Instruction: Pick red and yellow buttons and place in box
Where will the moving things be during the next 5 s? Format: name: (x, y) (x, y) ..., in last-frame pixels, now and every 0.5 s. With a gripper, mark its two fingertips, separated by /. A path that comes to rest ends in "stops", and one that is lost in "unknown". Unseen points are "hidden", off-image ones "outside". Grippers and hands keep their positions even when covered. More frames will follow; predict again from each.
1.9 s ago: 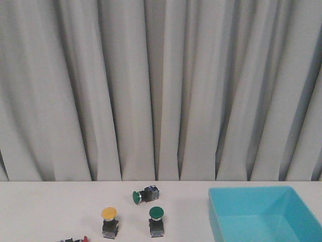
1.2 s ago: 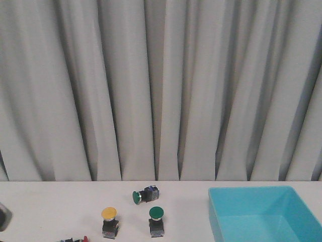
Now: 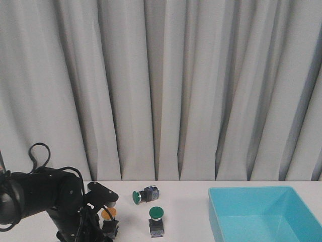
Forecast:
red push button: hidden hidden hidden hidden (116, 235) (158, 232) (164, 230) (170, 227) (171, 227) (171, 226) (172, 223)
robot's left gripper: outside outside outside (85, 240)/outside (106, 227)/(117, 234) (146, 228)/(155, 234) (154, 226)/(163, 231) (158, 222)/(167, 226) (161, 221)/(170, 225) (163, 221)/(172, 224) (162, 218)/(174, 224)
robot's right gripper: outside outside outside outside outside outside/(263, 223) outside/(195, 222) outside/(182, 222) outside/(180, 224) outside/(176, 227) outside/(175, 228)

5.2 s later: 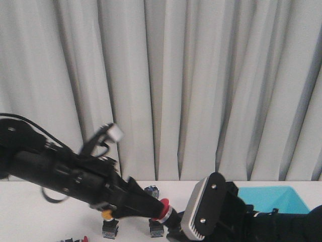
red push button: (173, 220) (278, 199) (306, 236) hidden hidden hidden hidden hidden hidden hidden hidden
robot's left gripper: (140, 198)/(154, 205) (53, 184)/(73, 196) (41, 218)/(63, 229) (41, 217)/(63, 227) (41, 216)/(63, 227) (41, 216)/(63, 226) (41, 216)/(63, 226) (41, 214)/(63, 226) (52, 212)/(73, 222) (92, 204)/(110, 211) (99, 204)/(116, 211)
robot's right gripper: (174, 234)/(180, 219) (275, 219)/(286, 213) outside outside outside outside outside/(314, 240) outside outside outside outside

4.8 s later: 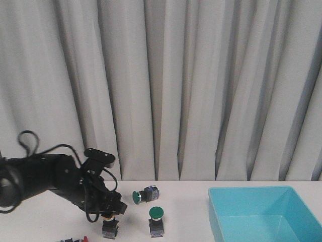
yellow push button: (110, 223) (110, 223) (110, 223) (108, 210) (107, 195) (117, 216) (148, 229) (152, 231) (155, 233) (161, 234) (168, 234)
robot's left gripper: (100, 203)/(117, 209) (104, 210)/(121, 216) (108, 218)/(121, 221) (108, 217)/(118, 220) (105, 186)/(116, 190) (115, 205)/(125, 212) (149, 220)/(152, 236) (152, 223)/(154, 241) (158, 224)/outside (159, 223)/outside (159, 221)/outside
robot's right gripper: outside outside outside outside outside outside outside/(204, 232) outside/(163, 225) outside/(159, 226) outside/(158, 234) outside/(158, 235)

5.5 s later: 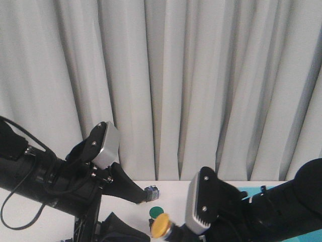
yellow push button: (176, 234) (217, 224) (237, 233) (257, 241) hidden hidden hidden hidden hidden hidden hidden
robot's left gripper: (142, 202)/(144, 234) (102, 190)/(113, 214) (89, 188)/(103, 210) (89, 188)/(103, 210) (89, 189)/(103, 210) (51, 187)/(74, 204) outside outside outside outside outside
robot's right gripper: outside/(182, 234) (251, 239)/(265, 233) outside outside outside outside outside outside outside outside outside

